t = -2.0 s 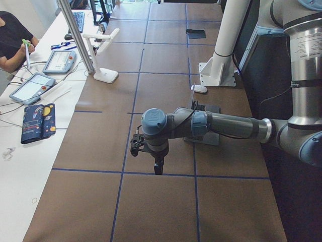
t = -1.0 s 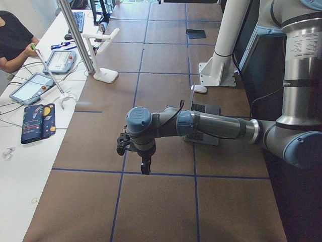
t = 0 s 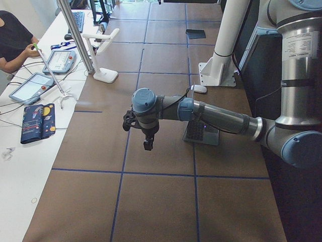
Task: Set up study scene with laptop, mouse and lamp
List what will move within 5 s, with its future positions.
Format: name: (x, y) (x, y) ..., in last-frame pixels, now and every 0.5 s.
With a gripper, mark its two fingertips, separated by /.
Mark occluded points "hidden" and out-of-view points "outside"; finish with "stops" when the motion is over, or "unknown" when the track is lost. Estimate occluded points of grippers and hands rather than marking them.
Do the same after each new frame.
grey open laptop: (200, 120) (200, 120) (200, 120) (200, 120) (200, 120) (200, 120) (200, 121) (198, 121) (182, 113) (165, 103) (155, 91)
robot's left gripper: (152, 147)/(156, 130) (172, 127)/(169, 111) (186, 109)/(177, 97) (195, 103)/(183, 93) (197, 103)/(184, 96) (199, 103)/(187, 98) (196, 103)/(188, 101) (189, 100)/(188, 100) (176, 95)/(175, 94) (157, 81)/(157, 80) (146, 66)/(145, 66)

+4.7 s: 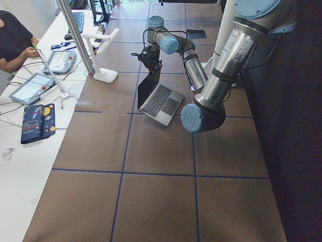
grey open laptop: (158, 99) (153, 86) (149, 72) (145, 72) (143, 72) (141, 72) stops
robot's left gripper: (152, 75)/(151, 75) (143, 59)/(142, 59) (141, 52)/(140, 52) (135, 53)/(135, 53) (134, 53)/(133, 53) (129, 54)/(128, 54) (134, 51)/(125, 48) (146, 51)/(134, 46) (167, 65)/(157, 59) (172, 71)/(164, 64) (179, 79)/(176, 70)
robot's right gripper: (162, 5)/(160, 1) (162, 5)/(160, 1) (162, 5)/(160, 1) (162, 5)/(160, 2) (162, 5)/(161, 2) (162, 5)/(161, 2) (162, 5)/(161, 2) (160, 10)/(160, 7) (166, 15)/(167, 12) (174, 18)/(175, 15) (180, 23)/(181, 20)

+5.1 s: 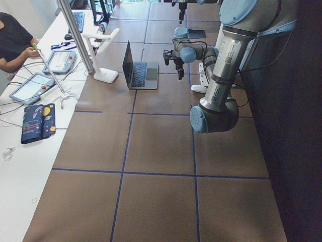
black mouse pad: (196, 34) (196, 34) (196, 34) (196, 34) (196, 34) (194, 34) (192, 33) (182, 37) (168, 43) (154, 49) (150, 51)
robot's left gripper: (180, 79)/(177, 70) (185, 80)/(183, 70) (184, 79)/(183, 69) (184, 78)/(183, 68) (185, 77)/(183, 66) stops
robot's right gripper: (180, 24)/(182, 20) (186, 31)/(188, 27) (189, 32)/(189, 28) (189, 32)/(190, 28) (189, 32)/(190, 29) (189, 31)/(189, 30) (187, 31)/(187, 31) (178, 35)/(178, 35) (159, 40)/(159, 40) (147, 45)/(147, 45) (142, 48)/(142, 48)

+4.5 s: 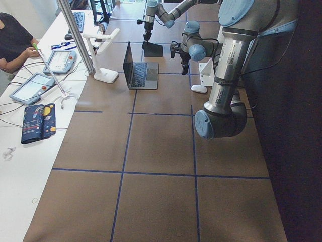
white computer mouse: (199, 89) (199, 89) (199, 89) (199, 89) (199, 89) (199, 89) (199, 89) (199, 89) (199, 89) (196, 84) (189, 75)
black mouse pad: (152, 49) (150, 51) (148, 54) stops
robot's left gripper: (183, 75)/(182, 64) (183, 74)/(182, 64) (186, 77)/(186, 67) (193, 83)/(195, 74) (195, 88)/(198, 80) (195, 91)/(197, 82) (198, 92)/(200, 83) (198, 93)/(200, 85) (198, 93)/(200, 85) (196, 90)/(198, 85) (187, 78)/(189, 73)
robot's right gripper: (146, 45)/(146, 45) (142, 48)/(142, 48) (140, 49)/(141, 48) (136, 39)/(140, 38) (135, 33)/(140, 32) (136, 33)/(140, 32) stops

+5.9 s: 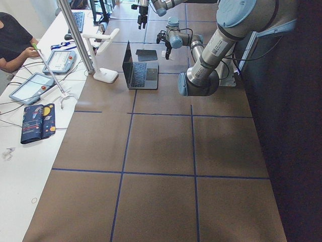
white computer mouse: (169, 55) (161, 53) (154, 51) (149, 50) (147, 52) (146, 54) (145, 55) (145, 55) hidden hidden (145, 55)
robot's left gripper: (168, 59)/(169, 54) (159, 53)/(160, 48) (152, 54)/(153, 49) (148, 55)/(149, 50) (145, 57)/(146, 52) (145, 56)/(147, 48) (144, 50)/(145, 41) (141, 45)/(142, 35) (142, 48)/(143, 38) (139, 59)/(141, 49) (127, 78)/(132, 66)
robot's right gripper: (140, 30)/(144, 29) (141, 29)/(145, 28) (143, 29)/(146, 28) (143, 29)/(147, 28) (143, 29)/(147, 28) (143, 29)/(147, 27) (144, 28)/(147, 27) (143, 24)/(146, 23) (142, 21)/(146, 20) (144, 17)/(147, 15) (150, 10)/(151, 7)

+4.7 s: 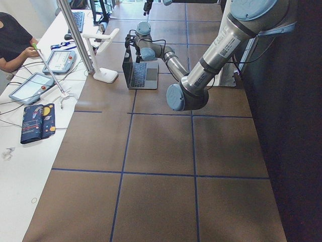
robot's left gripper: (135, 67)/(138, 56) (123, 89)/(128, 77) (113, 117)/(121, 105) (121, 154)/(129, 139) (145, 185)/(148, 166) (155, 188)/(156, 169) (151, 186)/(154, 167) (148, 182)/(152, 164) stops
robot's right gripper: (146, 14)/(148, 12) (154, 8)/(154, 5) (160, 6)/(159, 3) (161, 6)/(160, 3) (162, 6)/(161, 3) (161, 6)/(160, 2) (160, 7)/(159, 4) (161, 7)/(160, 4) (161, 3)/outside stops

